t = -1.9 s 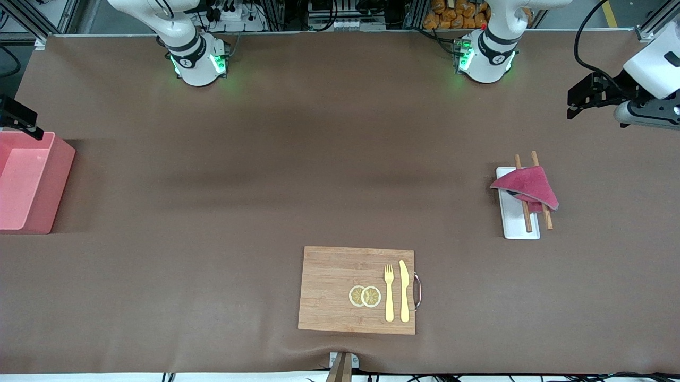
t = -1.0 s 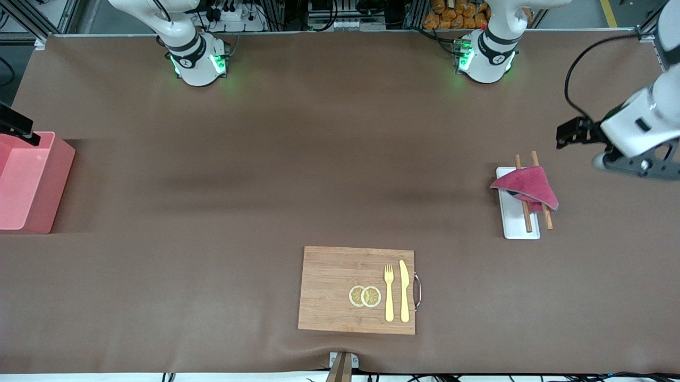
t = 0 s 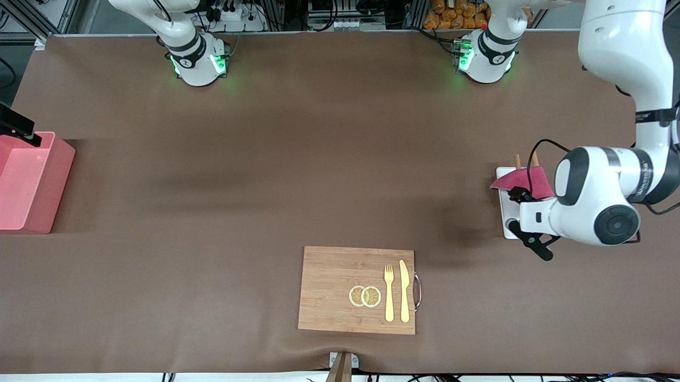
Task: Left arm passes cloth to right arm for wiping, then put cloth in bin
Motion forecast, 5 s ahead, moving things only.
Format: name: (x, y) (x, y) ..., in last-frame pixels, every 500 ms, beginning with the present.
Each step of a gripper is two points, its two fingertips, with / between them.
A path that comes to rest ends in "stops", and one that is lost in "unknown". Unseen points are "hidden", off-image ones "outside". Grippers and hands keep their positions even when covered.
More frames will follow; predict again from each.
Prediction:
magenta cloth: (528, 187) (528, 187) (528, 187) (528, 186) (526, 186) (527, 186) (534, 186) (516, 182) (458, 180) (374, 179) (302, 176)
robot's left gripper: (513, 198)/(537, 219) (511, 198)/(532, 221) (511, 189)/(532, 211) (513, 186)/(533, 206) (519, 192)/(527, 198) (523, 195)/(524, 195) (536, 192)/(537, 193) (530, 183)/(531, 184) (463, 180)/(464, 180) (381, 176)/(383, 176) (297, 167)/(298, 167)
robot's right gripper: outside/(38, 143) outside/(38, 143) outside/(40, 144) outside/(40, 145) outside/(40, 144) outside/(40, 142) outside/(41, 143) (3, 143)/(46, 141) (69, 118)/(96, 129) (139, 111)/(161, 135) (188, 131)/(206, 156)

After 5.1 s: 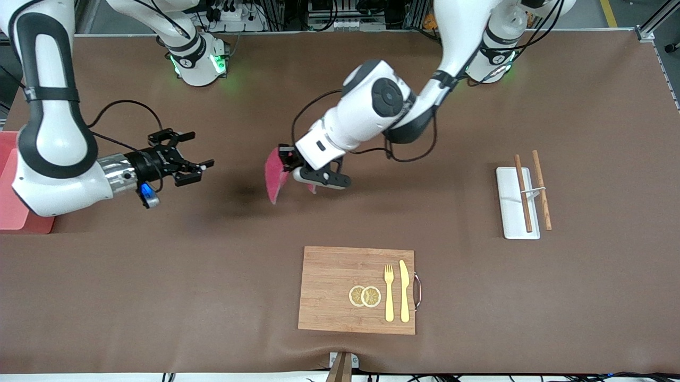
magenta cloth: (285, 175) (271, 172) (274, 174) (281, 173) (283, 172) (277, 175) (255, 183) (200, 194) (116, 195) (81, 201) (134, 200)
robot's left gripper: (283, 168)/(285, 168) (259, 163)/(260, 163) (258, 162)/(259, 163) (258, 162)/(259, 163) (258, 163)/(259, 163) (254, 166)/(271, 170) (309, 200)/(341, 201) (416, 216)/(449, 213) (502, 194)/(535, 192) (529, 153)/(565, 152) (531, 145)/(574, 145)
robot's right gripper: (197, 135)/(215, 160) (241, 146)/(256, 172) (257, 148)/(271, 175) (274, 153)/(280, 165) (278, 160)/(279, 162) (270, 164)/(271, 166) (252, 181)/(253, 182) (203, 193)/(204, 194) (100, 198)/(102, 198) (61, 205)/(64, 205) (115, 207)/(117, 207)

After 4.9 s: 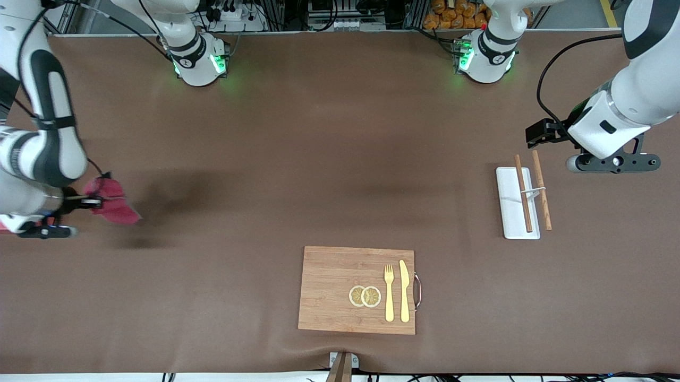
magenta cloth: (110, 201) (222, 197) (248, 192) (178, 187) (69, 177) (4, 177) (9, 190) (14, 196) (17, 201) stops
robot's left gripper: (530, 145)/(573, 145) (548, 140)/(593, 143) (558, 121)/(607, 124) (563, 122)/(611, 125) (572, 133)/(618, 134) (568, 132)/(615, 134) (562, 131)/(609, 133) (561, 130)/(608, 133) (571, 132)/(618, 134) (570, 132)/(616, 133) (565, 131)/(612, 133)
robot's right gripper: (97, 205)/(99, 205) (212, 198)/(214, 199) (247, 187)/(249, 188) (177, 195)/(179, 195) (52, 180)/(55, 180) outside outside outside outside outside/(2, 212) (16, 218)/(55, 206)

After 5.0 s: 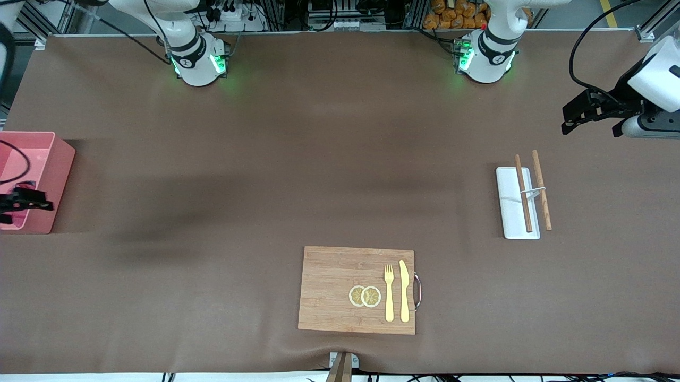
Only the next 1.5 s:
robot's right gripper: (12, 220)/(50, 207) (39, 159)/(74, 159) (25, 139)/(65, 140) (25, 142)/(68, 142)

